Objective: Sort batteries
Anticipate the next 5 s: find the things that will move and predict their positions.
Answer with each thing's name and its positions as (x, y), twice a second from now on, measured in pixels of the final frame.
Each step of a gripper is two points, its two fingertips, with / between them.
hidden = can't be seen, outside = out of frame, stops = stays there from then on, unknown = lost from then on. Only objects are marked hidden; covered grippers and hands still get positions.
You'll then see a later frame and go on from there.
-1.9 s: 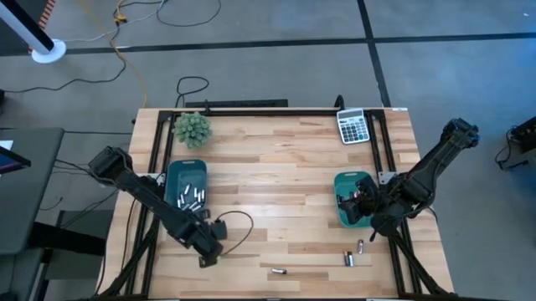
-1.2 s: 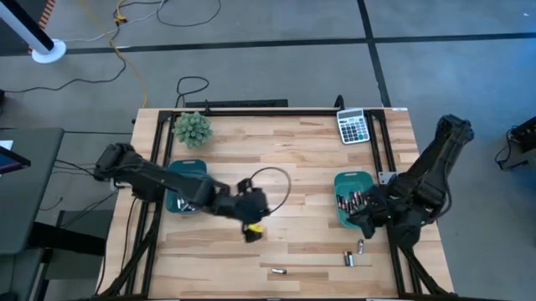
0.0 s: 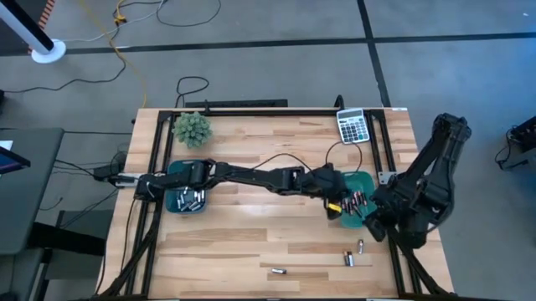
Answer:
black and copper battery: (351, 196) (350, 209) (349, 214) (349, 218) stops
silver battery: (360, 247) (360, 247) (360, 247) (360, 247) (360, 247) (360, 247) hidden hidden hidden hidden (269, 203)
robot's left gripper: (351, 193)/(352, 196) (353, 203)/(353, 205) (350, 203)/(351, 209) (351, 199)/(352, 206) (312, 196)/(312, 204) (283, 215)/(284, 223) (270, 220)/(270, 228) (260, 223)/(261, 231) (234, 224)/(236, 232) (206, 239)/(208, 246) (200, 233)/(202, 240)
robot's right gripper: (362, 223)/(366, 218) (353, 214)/(356, 210) (348, 208)/(352, 204) (346, 210)/(350, 206) (346, 217)/(350, 213) (361, 243)/(367, 241) (360, 248)/(367, 247) (356, 249)/(362, 248) (367, 251)/(368, 251) (352, 219)/(353, 218) (259, 201)/(259, 200)

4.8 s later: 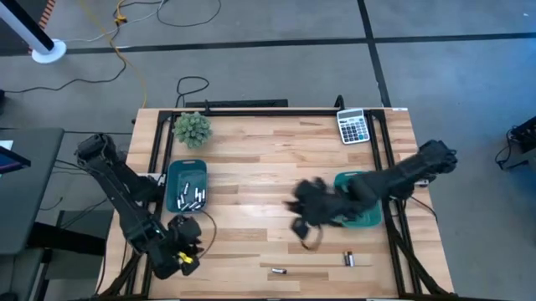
silver battery: (288, 205) (240, 200) (192, 195) (191, 199) (191, 200) (191, 200) (192, 203) (192, 203) hidden hidden hidden
robot's left gripper: (202, 245)/(204, 251) (193, 213)/(194, 219) (187, 187)/(187, 194) (187, 185)/(187, 191) (186, 185)/(187, 191) (186, 185)/(187, 191) (186, 185)/(187, 191) (187, 185)/(188, 191) (204, 194)/(207, 200) (235, 200)/(237, 207) (263, 203)/(264, 211)
robot's right gripper: (292, 208)/(293, 208) (225, 195)/(225, 194) (194, 195)/(194, 195) (197, 199)/(198, 197) (196, 199)/(197, 196) (197, 199)/(197, 196) (196, 200)/(197, 194) (197, 191)/(199, 182) (257, 185)/(260, 179) (304, 218)/(310, 213) (353, 257)/(359, 255)

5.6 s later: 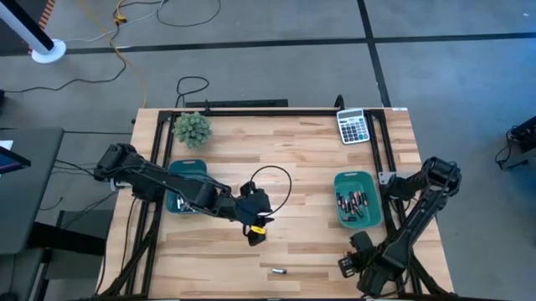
silver battery: hidden hidden hidden hidden hidden hidden (313, 214) (248, 181) (208, 185) (193, 187) (193, 188)
black and copper battery: (346, 258) (340, 255) (334, 250) (327, 245) (322, 240) (316, 236) (311, 232) (307, 229) (303, 225) (300, 223) (298, 222)
robot's left gripper: (273, 212)/(274, 220) (273, 213)/(274, 220) (273, 212)/(274, 220) (273, 211)/(274, 219) (269, 214)/(269, 222) (257, 217)/(256, 224) (229, 207)/(228, 214) (205, 182)/(205, 189) (197, 173)/(198, 180) stops
robot's right gripper: (354, 262)/(360, 260) (352, 267)/(358, 265) (347, 265)/(353, 263) (344, 261)/(350, 260) (348, 262)/(348, 262) (355, 259)/(355, 259) (327, 227)/(327, 227) (239, 184)/(239, 184) (200, 190)/(200, 190) stops

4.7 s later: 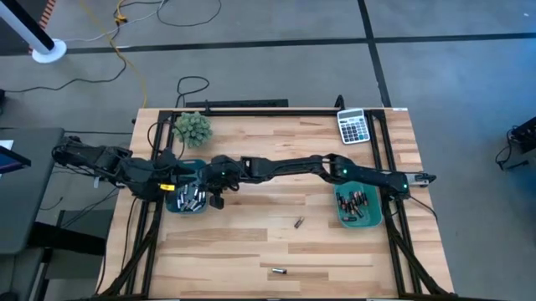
silver battery: (193, 187) (193, 189) (196, 198) (197, 200) hidden hidden hidden hidden (197, 200) stops
robot's left gripper: (196, 173)/(197, 179) (196, 171)/(198, 177) (196, 171)/(197, 177) (201, 179)/(202, 186) (207, 194)/(209, 201) (212, 196)/(212, 203) (214, 198)/(215, 204) (238, 212)/(239, 220) (274, 252)/(273, 260) (284, 267)/(283, 275) (279, 268)/(278, 275)
robot's right gripper: (199, 191)/(199, 189) (199, 192)/(199, 188) (199, 193)/(200, 184) (243, 175)/(248, 169) (278, 198)/(284, 191) (284, 218)/(290, 210) (297, 230)/(304, 223) (310, 239)/(316, 233) (315, 246)/(320, 238) (320, 255)/(324, 246) (321, 256)/(325, 247)

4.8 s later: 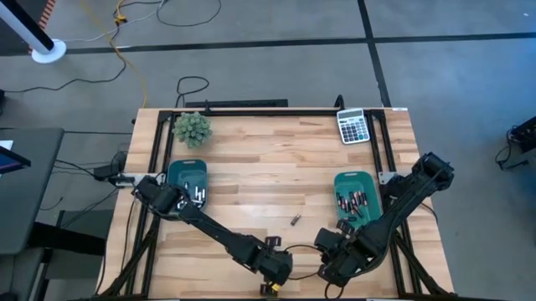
silver battery: hidden hidden hidden (217, 197) (206, 188) (199, 186) (197, 189) (194, 193) stops
robot's left gripper: (282, 268)/(281, 276) (276, 267)/(275, 271) (267, 253)/(267, 255) (228, 212)/(229, 214) (192, 185)/(193, 186) (195, 182)/(196, 183) (191, 181)/(196, 184) (193, 163)/(197, 168) (209, 182)/(213, 187) (212, 186)/(216, 189) (215, 185)/(219, 188)
robot's right gripper: (322, 257)/(325, 248) (320, 256)/(324, 247) (314, 267)/(316, 257) (313, 273)/(316, 264) (305, 262)/(309, 255) (294, 252)/(299, 247) (292, 252)/(298, 246) (285, 238)/(290, 233) (274, 215)/(277, 207) (293, 205)/(293, 196) (301, 223)/(295, 214)

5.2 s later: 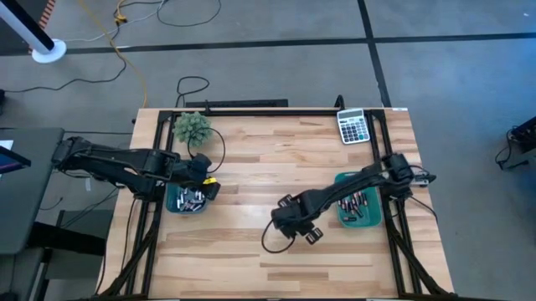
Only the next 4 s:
robot's left gripper: (215, 185)/(219, 188) (215, 184)/(219, 188) (215, 183)/(218, 189) (228, 173)/(230, 180) (226, 174)/(227, 181) (214, 172)/(215, 179) (208, 179)/(207, 187) (208, 185)/(206, 193) (209, 188)/(207, 195)
robot's right gripper: (299, 229)/(293, 220) (296, 224)/(296, 224) (307, 189)/(307, 189) (344, 185)/(344, 185) (347, 190)/(348, 190) (345, 194)/(349, 192) (345, 198)/(352, 194) (342, 192)/(348, 189) (343, 191)/(348, 188)

